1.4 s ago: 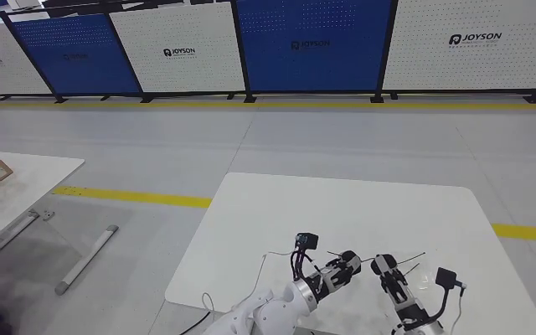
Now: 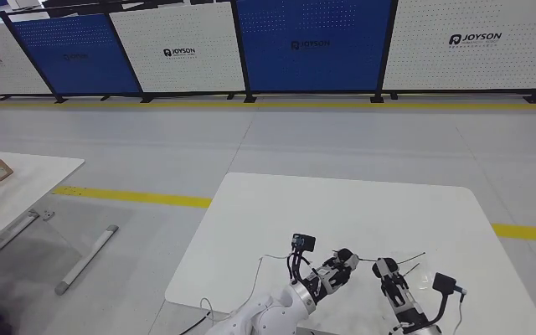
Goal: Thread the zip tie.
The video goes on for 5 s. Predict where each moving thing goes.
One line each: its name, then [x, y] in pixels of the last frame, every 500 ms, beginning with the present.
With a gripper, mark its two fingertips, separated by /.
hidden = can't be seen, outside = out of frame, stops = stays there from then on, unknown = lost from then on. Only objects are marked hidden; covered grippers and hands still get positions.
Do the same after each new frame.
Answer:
black zip tie: [363, 259] [364, 259] [365, 257] [369, 248] [364, 245] [359, 241] [360, 242] [364, 245] [362, 242] stops
robot's left gripper: [356, 254]/[362, 256] [360, 257]/[361, 257] [360, 253]/[361, 253] [361, 243]/[361, 243] [354, 236]/[354, 236] [353, 236]/[353, 236] [356, 238]/[356, 238] [362, 243]/[362, 243] [356, 238]/[356, 237] stops
robot's right gripper: [378, 258]/[378, 258] [378, 258]/[378, 258] [374, 257]/[379, 259] [368, 268]/[389, 268] [359, 268]/[389, 263] [353, 274]/[388, 267] [353, 274]/[388, 263] [351, 269]/[385, 258] [352, 265]/[390, 257] [365, 260]/[405, 254] [359, 258]/[399, 253]

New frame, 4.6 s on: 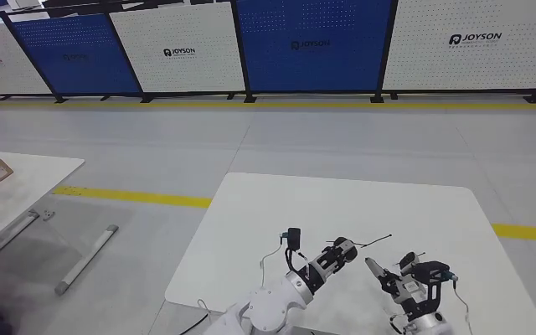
robot's left gripper: [354, 240]/[354, 240] [354, 240]/[354, 240] [355, 241]/[356, 240] [357, 242]/[357, 242] [362, 248]/[363, 248] [361, 248]/[361, 248] [362, 249]/[363, 248] [365, 248]/[365, 248] [366, 247]/[367, 247] [366, 246]/[366, 246] [360, 244]/[360, 244]
robot's right gripper: [366, 259]/[406, 255] [358, 257]/[397, 252] [359, 257]/[383, 252] [358, 258]/[381, 251] [361, 254]/[379, 249] [361, 253]/[373, 249] [367, 250]/[367, 250] [365, 252]/[365, 252] [363, 254]/[364, 254] [361, 256]/[362, 256] [358, 254]/[359, 254]

